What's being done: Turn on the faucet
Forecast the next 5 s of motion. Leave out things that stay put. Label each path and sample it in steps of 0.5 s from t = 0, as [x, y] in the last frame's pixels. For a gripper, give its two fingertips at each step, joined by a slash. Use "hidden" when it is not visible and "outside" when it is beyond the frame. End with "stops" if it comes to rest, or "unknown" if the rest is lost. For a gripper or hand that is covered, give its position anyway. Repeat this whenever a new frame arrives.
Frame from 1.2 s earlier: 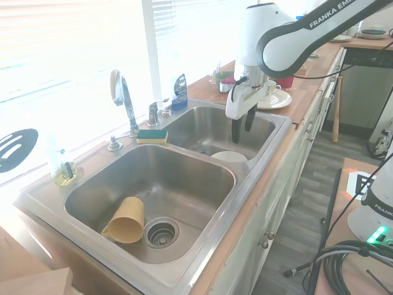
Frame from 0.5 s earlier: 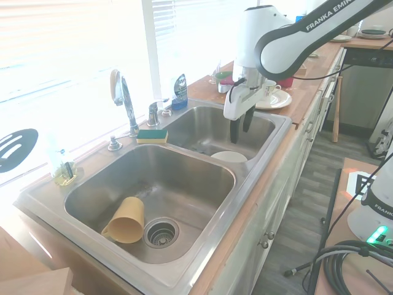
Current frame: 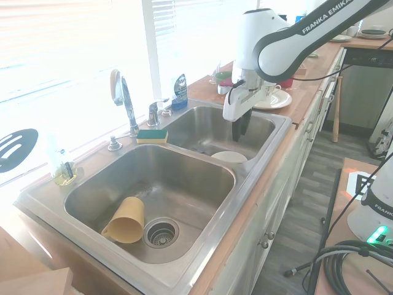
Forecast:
chrome faucet lever handle: [157, 104] [157, 104] [157, 104] [157, 104] [157, 104] [157, 104] [157, 104] [154, 101] [151, 99] stops
gripper: [244, 134]/[238, 141] [228, 132]/[226, 134] [193, 122]/[193, 122] [164, 112]/[164, 112] [149, 107]/[149, 107] [162, 118]/[162, 118] [174, 120]/[174, 120] [162, 108]/[162, 108] [152, 95]/[152, 95] [157, 100]/[157, 100] [183, 125]/[183, 125]

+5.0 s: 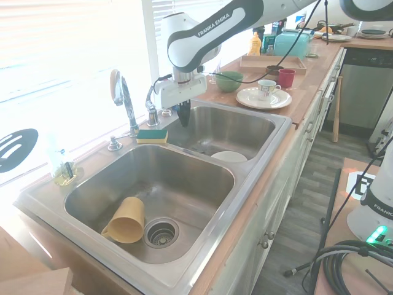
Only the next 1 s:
gripper: [183, 125]/[183, 125] [222, 129]/[222, 129] [232, 128]/[229, 129]

